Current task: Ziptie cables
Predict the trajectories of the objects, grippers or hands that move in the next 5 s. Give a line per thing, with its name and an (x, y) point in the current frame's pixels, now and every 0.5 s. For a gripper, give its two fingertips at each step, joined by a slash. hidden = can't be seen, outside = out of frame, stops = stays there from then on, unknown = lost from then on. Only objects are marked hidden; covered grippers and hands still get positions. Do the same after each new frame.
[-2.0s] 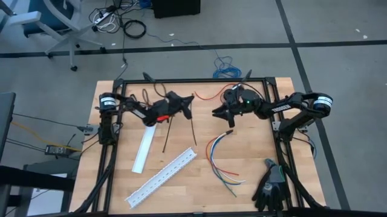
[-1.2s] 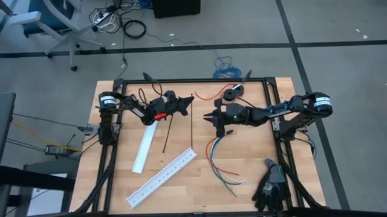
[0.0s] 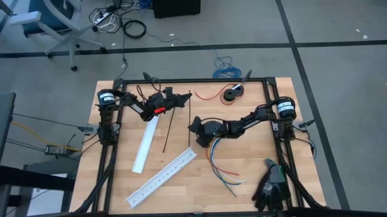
black zip tie: (190, 119) (190, 117) (190, 116) (190, 116) (190, 116) (190, 116) (193, 114) (193, 114) (194, 113) (194, 112) (194, 110)
robot's right gripper: (190, 131)/(188, 129) (192, 133)/(190, 131) (194, 125)/(192, 123) (191, 125)/(190, 124) (192, 126)/(190, 125) (191, 130)/(189, 129) (192, 129)/(190, 128) (193, 130)/(191, 130) (193, 132)/(192, 132) (190, 129)/(190, 129) (193, 121)/(193, 121)

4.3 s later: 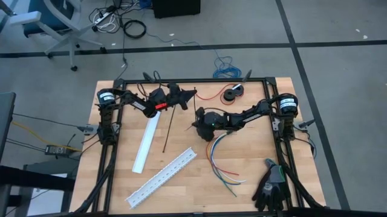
black zip tie: (195, 112) (194, 111) (193, 109) (193, 107) (194, 105) (195, 104) (195, 104) (196, 106) stops
robot's left gripper: (197, 91)/(197, 91) (194, 100)/(194, 100) (193, 98)/(193, 98) (191, 94)/(192, 94) (191, 93)/(191, 93) (191, 94)/(192, 94) (192, 96)/(192, 96) (194, 99)/(194, 99) (195, 103)/(195, 103) stops
robot's right gripper: (192, 128)/(192, 128) (191, 125)/(191, 125) (196, 115)/(196, 115) (196, 114)/(196, 114) (197, 105)/(197, 105) (197, 104)/(197, 104) (197, 105)/(197, 105) (198, 107)/(198, 107) (198, 108)/(198, 108) stops

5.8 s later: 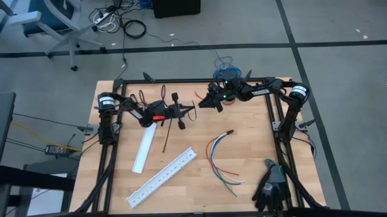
black zip tie: (192, 112) (190, 116) (188, 115) (188, 118) (188, 118) (187, 118) (187, 119) (188, 119) (188, 120) (190, 119) (191, 118)
robot's left gripper: (195, 107)/(195, 107) (193, 109)/(193, 109) (192, 110)/(192, 110) (191, 112)/(191, 112) (191, 113)/(191, 113) (191, 113)/(191, 113) (191, 114)/(191, 114) (192, 116)/(192, 116) (192, 116)/(192, 116) (193, 113)/(193, 113) (194, 111)/(194, 111)
robot's right gripper: (200, 106)/(199, 104) (194, 104)/(194, 101) (193, 105)/(193, 101) (191, 106)/(191, 104) (191, 109)/(191, 106) (191, 107)/(191, 105) (191, 106)/(191, 106) (195, 101)/(195, 101) (203, 97)/(203, 97) (197, 104)/(197, 104) (194, 105)/(194, 103)

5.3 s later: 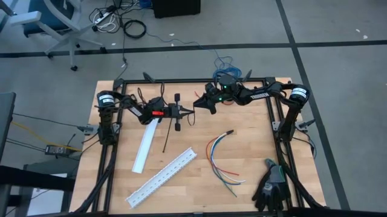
black zip tie: (192, 117) (192, 117) (192, 116) (192, 115) (191, 115) (193, 116) (195, 116) (195, 116) (193, 113) (190, 108) (191, 105)
robot's left gripper: (195, 112)/(195, 112) (195, 112)/(195, 112) (195, 112)/(195, 112) (195, 111)/(195, 111) (195, 111)/(195, 111) (197, 111)/(197, 111) (198, 111)/(198, 111) (198, 116)/(198, 116) (197, 112)/(197, 112) (191, 106)/(191, 107) (191, 102)/(191, 102)
robot's right gripper: (194, 106)/(194, 104) (194, 107)/(194, 105) (194, 108)/(194, 106) (195, 110)/(195, 109) (195, 107)/(195, 106) (194, 107)/(194, 106) (195, 106)/(195, 106) (195, 99)/(195, 99) (196, 102)/(196, 101) (205, 97)/(206, 95) (205, 101)/(205, 99)

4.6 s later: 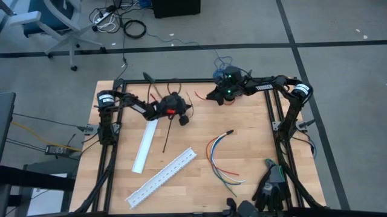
robot's left gripper: (191, 106)/(191, 106) (191, 100)/(192, 102) (189, 102)/(191, 106) (183, 104)/(185, 108) (176, 115)/(178, 119) (168, 111)/(171, 115) (167, 114)/(170, 117) (168, 129)/(169, 134) (168, 136)/(171, 138) (168, 144)/(169, 145) (170, 144)/(172, 146)
robot's right gripper: (206, 98)/(207, 96) (205, 102)/(205, 99) (205, 105)/(205, 102) (209, 113)/(209, 111) (205, 123)/(204, 119) (188, 129)/(187, 125) (177, 140)/(175, 136) (190, 137)/(189, 133) (203, 132)/(203, 128) stops

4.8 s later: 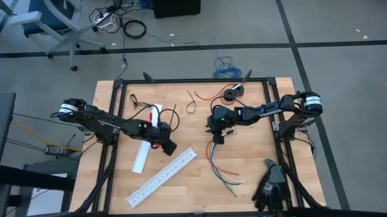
black zip tie: (191, 104) (191, 104) (191, 104) (195, 105) (199, 105) stops
black zip tie: (169, 128) (169, 128) (169, 128) (173, 130) (177, 131) (183, 127) (188, 128) (189, 126) (192, 125) (194, 124) (194, 123)
robot's left gripper: (171, 144)/(172, 145) (167, 144)/(169, 146) (164, 148)/(167, 150) (163, 149)/(166, 150) (167, 145)/(167, 145) (172, 139)/(172, 139) (177, 139)/(177, 139) (176, 138)/(176, 138) (178, 138)/(178, 138) (180, 139)/(180, 139) (182, 139)/(182, 139)
robot's right gripper: (206, 131)/(206, 127) (206, 132)/(206, 128) (206, 133)/(206, 129) (205, 133)/(205, 129) (203, 132)/(202, 128) (193, 131)/(192, 127) (193, 135)/(192, 130) (184, 137)/(182, 133) (185, 134)/(183, 130) (187, 133)/(186, 132) (188, 131)/(188, 131)

